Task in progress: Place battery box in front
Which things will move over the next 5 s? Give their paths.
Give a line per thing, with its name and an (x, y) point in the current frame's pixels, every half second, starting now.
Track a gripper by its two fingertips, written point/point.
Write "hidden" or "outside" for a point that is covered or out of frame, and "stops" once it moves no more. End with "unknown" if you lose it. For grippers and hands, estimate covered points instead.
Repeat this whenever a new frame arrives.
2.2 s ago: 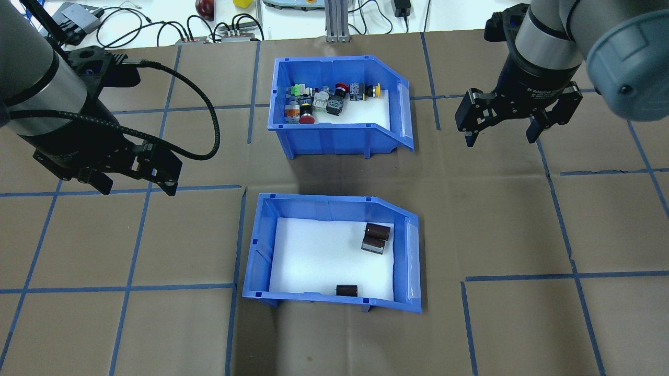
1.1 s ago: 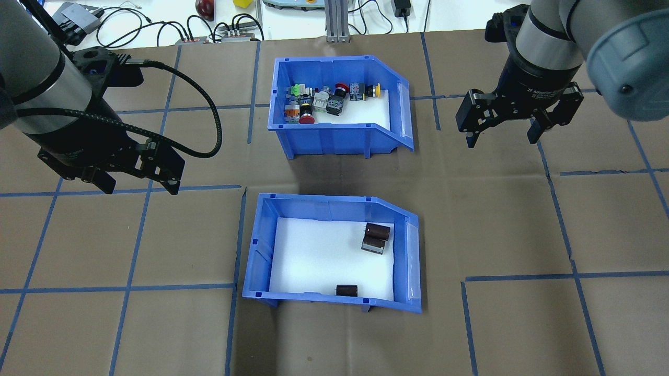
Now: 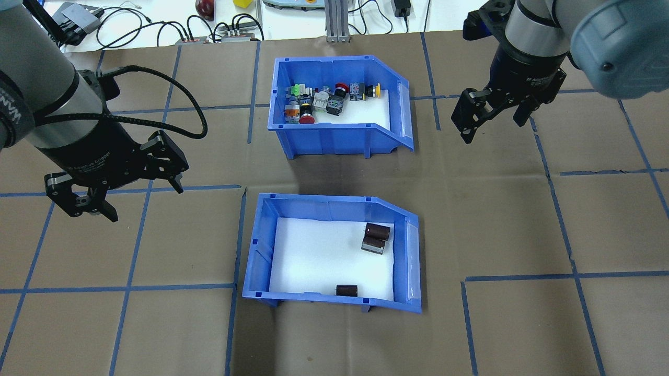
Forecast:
blue bin with colorful push buttons: (341, 107) (341, 107) (341, 107) (341, 107) (341, 107) (341, 107) (341, 107) (341, 106) (357, 90) (402, 67) (461, 64)
blue bin with black batteries: (332, 252) (332, 252) (332, 252) (332, 252) (332, 252) (332, 252) (332, 252) (332, 252) (333, 253) (337, 258) (312, 234)
robot's left gripper: (116, 214)/(177, 189) (145, 254)/(192, 210) (192, 318)/(221, 262) (244, 346)/(260, 290) (275, 345)/(286, 290) (298, 327)/(306, 276) (303, 329)/(311, 283) (305, 331)/(311, 293) (312, 314)/(315, 298) (322, 308)/(322, 308) (298, 283)/(298, 283)
robot's right gripper: (467, 140)/(517, 124) (437, 117)/(475, 92) (385, 115)/(407, 81) (344, 126)/(354, 89) (332, 138)/(337, 102) (320, 148)/(323, 115) (319, 146)/(320, 138) (324, 143)/(325, 141) (333, 117)/(333, 114) (384, 96)/(384, 94) (447, 92)/(446, 90)

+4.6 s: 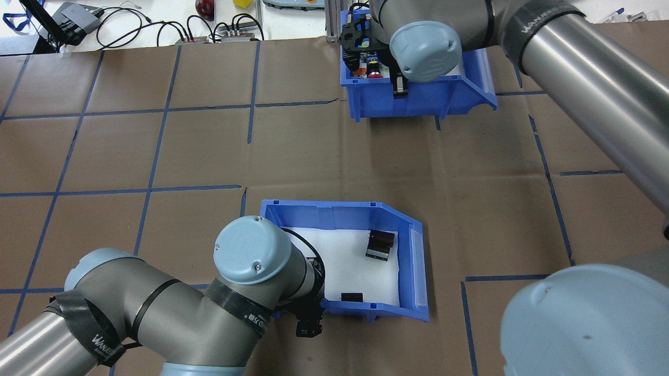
blue bin with colorful push buttons: (418, 63) (474, 67) (519, 83) (535, 104) (540, 129) (539, 153) (539, 165) (539, 181) (514, 189) (475, 201) (437, 216)
blue bin with black batteries: (339, 260) (304, 221) (278, 169) (300, 123) (336, 96) (352, 98) (352, 105) (351, 111) stops
robot's left gripper: (322, 307)/(322, 307) (284, 269)/(284, 269) (260, 209)/(260, 209) (284, 155)/(284, 154) (321, 127)/(322, 126) (338, 131)/(339, 122) (337, 138)/(336, 113) (321, 144)/(318, 112) (244, 147)/(267, 112) (174, 152)/(229, 128) (140, 170)/(204, 170)
robot's right gripper: (400, 94)/(400, 92) (463, 93)/(462, 90) (513, 108)/(512, 106) (534, 128)/(533, 126) (540, 158)/(538, 156) (542, 187)/(541, 184) (542, 202)/(540, 199) (538, 219)/(537, 216) (511, 230)/(510, 227) (464, 247)/(463, 244) (420, 263)/(420, 259)

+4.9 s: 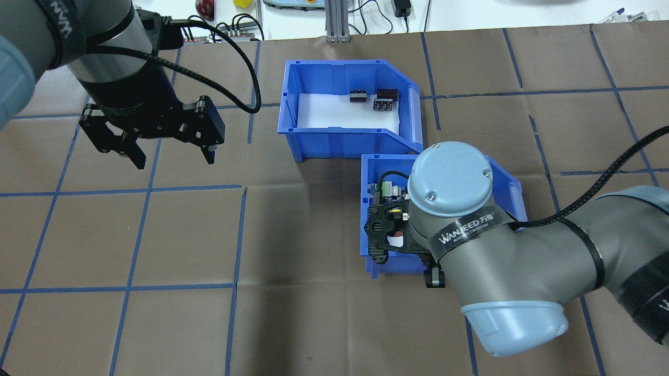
blue bin with colorful push buttons: (444, 214) (401, 222) (389, 229) (376, 236) stops
robot's left gripper: (145, 165)/(208, 161) (131, 189)/(191, 197) (132, 195)/(190, 205) (134, 195)/(192, 205) (134, 187)/(193, 196) stops
robot's right gripper: (428, 262)/(428, 259) (382, 270)/(382, 266) (372, 277)/(372, 273) (364, 304)/(361, 257) (363, 300)/(360, 252) (372, 274)/(372, 224) (425, 216)/(437, 170) (465, 162)/(502, 129) (470, 145)/(523, 132) (479, 142)/(536, 138) (480, 138)/(537, 136)

